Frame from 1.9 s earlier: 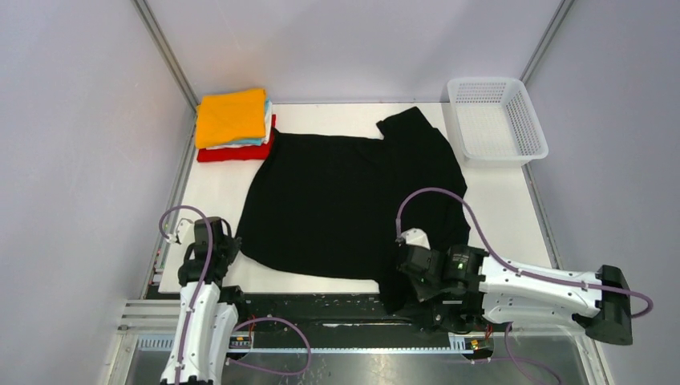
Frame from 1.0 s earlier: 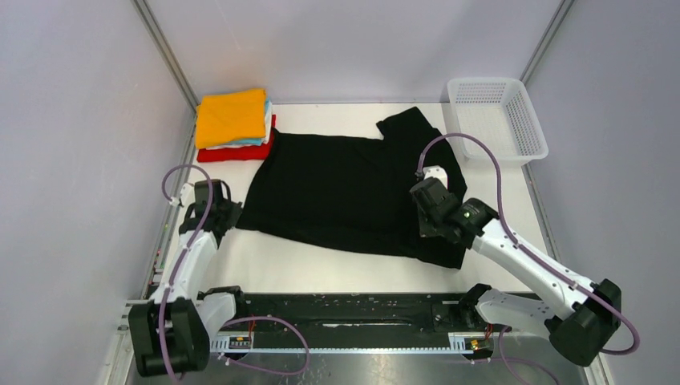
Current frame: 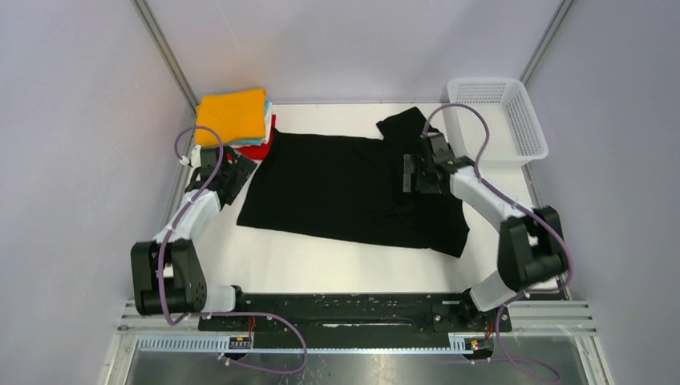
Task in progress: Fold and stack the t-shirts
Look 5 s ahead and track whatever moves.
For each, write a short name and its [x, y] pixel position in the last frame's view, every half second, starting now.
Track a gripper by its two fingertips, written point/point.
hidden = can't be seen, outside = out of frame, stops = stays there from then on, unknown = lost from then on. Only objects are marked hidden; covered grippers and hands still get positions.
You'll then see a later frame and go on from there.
black t-shirt: [361, 187] [361, 187] [361, 187] [362, 193] [364, 204] [364, 217] [363, 226] stops
robot's left gripper: [238, 190]/[254, 165] [245, 207]/[262, 185] [249, 205]/[267, 183] [280, 197]/[299, 178] [285, 215]/[304, 196] [275, 249]/[294, 230] [269, 258]/[289, 238] [250, 205]/[272, 186] [244, 189]/[260, 179] [246, 188]/[259, 181] [248, 180]/[260, 173]
robot's right gripper: [408, 188]/[437, 188] [388, 212]/[412, 216] [367, 162]/[388, 168] [376, 196]/[396, 203] [381, 220]/[403, 229] [393, 254]/[417, 262] [401, 258]/[425, 264] [409, 231]/[435, 238] stops

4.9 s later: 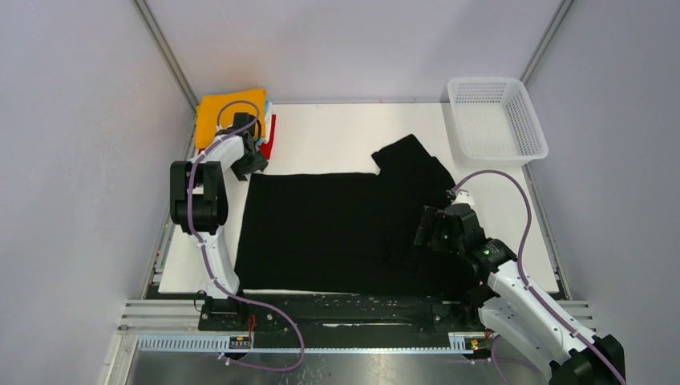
black t-shirt: [362, 228] [362, 228] [362, 228] [362, 228] [362, 228] [362, 228] [362, 228] [362, 229] [359, 236] [358, 246] [357, 249]
robot's left gripper: [246, 179]/[259, 171] [254, 177]/[255, 177] [256, 185]/[257, 185] [259, 182]/[260, 181] [261, 181]/[262, 181] [262, 181]/[263, 181] [262, 182]/[263, 182] [263, 180]/[263, 180] [261, 191]/[261, 191] [248, 206]/[248, 205] [240, 213]/[240, 213]
robot's right gripper: [412, 232]/[439, 237] [414, 228]/[442, 233] [408, 160]/[437, 165] [398, 128]/[423, 135] [390, 134]/[413, 142] [391, 149]/[410, 153] [401, 155]/[401, 155] [406, 156]/[406, 156] [408, 180]/[408, 180] [422, 214]/[422, 214] [426, 233]/[426, 233]

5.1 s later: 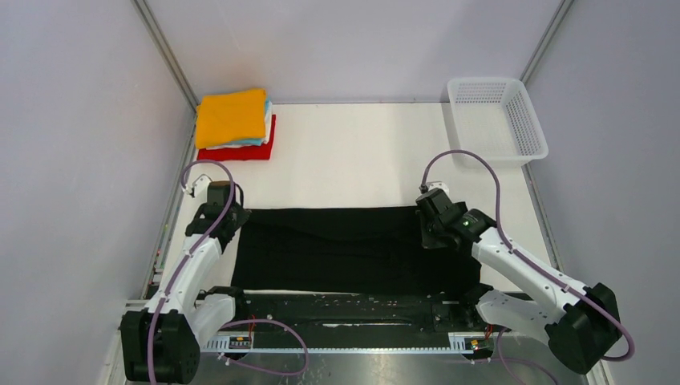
black t-shirt: [357, 250] [357, 250] [357, 250] [357, 250] [356, 251] [355, 250] [354, 247] [352, 228] [363, 216] [373, 220] [373, 220]
robot's left gripper: [239, 215]/[240, 214] [218, 232]/[239, 207] [248, 224]/[270, 204] [250, 223]/[271, 203] [250, 223]/[271, 204] [250, 223]/[272, 204] [273, 224]/[296, 209] [297, 244]/[321, 231] [371, 255]/[396, 247] [364, 246]/[389, 243] [294, 249]/[321, 241]
robot's right gripper: [425, 240]/[427, 239] [407, 278]/[434, 274] [407, 234]/[438, 235] [390, 247]/[416, 243] [379, 264]/[403, 257] [386, 271]/[410, 263] [397, 250]/[423, 259] [382, 193]/[405, 204] [359, 150]/[380, 161] [361, 144]/[383, 153] [363, 204]/[391, 203]

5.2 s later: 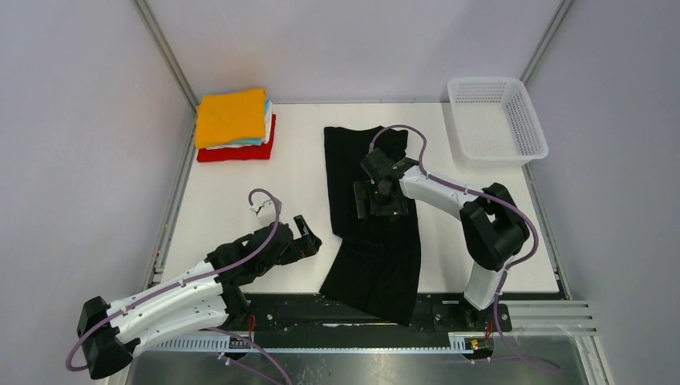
black t-shirt: [373, 220] [369, 217] [368, 210] [368, 206] [368, 206] [368, 205] [367, 194] [367, 180] [367, 172] stops
robot's left gripper: [292, 249]/[319, 241] [294, 250]/[321, 241] [306, 259]/[333, 253] [326, 289]/[336, 289] [330, 297]/[334, 297] [338, 294]/[339, 294] [344, 258]/[345, 258] [335, 205]/[336, 205] [335, 179]/[335, 179] [328, 173]/[339, 169] [313, 189]/[331, 183]
robot's right gripper: [362, 221]/[390, 218] [356, 208]/[382, 207] [351, 179]/[378, 179] [389, 248]/[413, 252] [405, 289]/[420, 292] [409, 296]/[409, 296] [397, 264]/[397, 264] [397, 206]/[397, 206] [398, 177]/[398, 177] [392, 166]/[400, 171] [396, 188]/[416, 200]

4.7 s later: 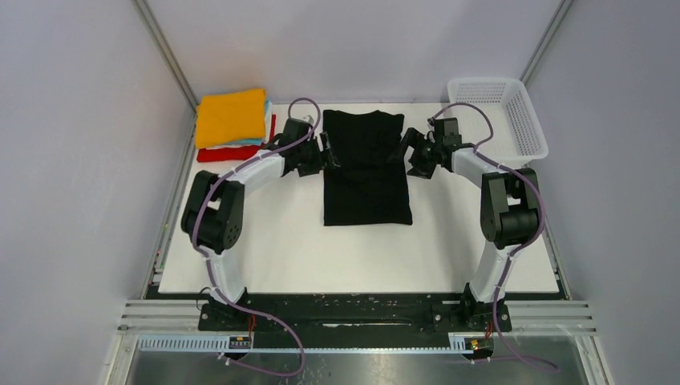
black t-shirt: [367, 169] [367, 169] [367, 169] [367, 178] [366, 213] [364, 217] [363, 204] [363, 199] [364, 190] [365, 183] [365, 182]
robot's left gripper: [320, 171]/[339, 164] [314, 218]/[331, 213] [333, 221]/[334, 221] [332, 229]/[332, 229] [321, 273]/[322, 273] [317, 248]/[317, 248] [312, 213]/[313, 213] [314, 185]/[314, 185] [321, 159]/[322, 158] [313, 151]/[334, 142] [313, 171]/[336, 164]
robot's right gripper: [388, 160]/[407, 172] [399, 209]/[419, 221] [401, 212]/[413, 220] [405, 227]/[405, 227] [411, 280]/[411, 280] [411, 256]/[411, 256] [409, 225]/[409, 225] [409, 197]/[409, 197] [409, 168]/[409, 168] [397, 150]/[414, 165] [405, 157]/[423, 172]

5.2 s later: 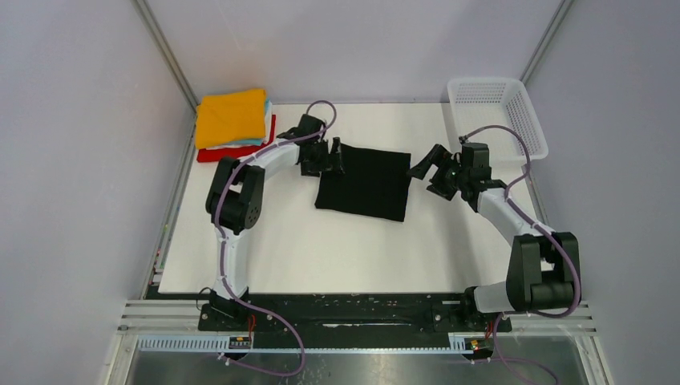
black t-shirt: [365, 182] [365, 183] [331, 166] [292, 141] [269, 121] [260, 110] [248, 100] [238, 105] [232, 114] stops
robot's left gripper: [320, 175]/[344, 171] [337, 177]/[338, 177] [302, 152]/[303, 152] [268, 111]/[269, 112] [258, 90]/[260, 90] [252, 81]/[253, 81] [236, 63]/[238, 63] [219, 78]/[220, 78] [209, 86]/[211, 86] [192, 86]/[221, 85] [236, 114]/[264, 108]
robot's right gripper: [408, 172]/[427, 186] [415, 175]/[436, 187] [421, 175]/[444, 186] [430, 175]/[454, 186] [432, 175]/[456, 186] [430, 177]/[455, 189] [430, 177]/[454, 189] [430, 179]/[454, 191] [430, 180]/[454, 192] [433, 181]/[458, 193] [436, 188]/[461, 201]

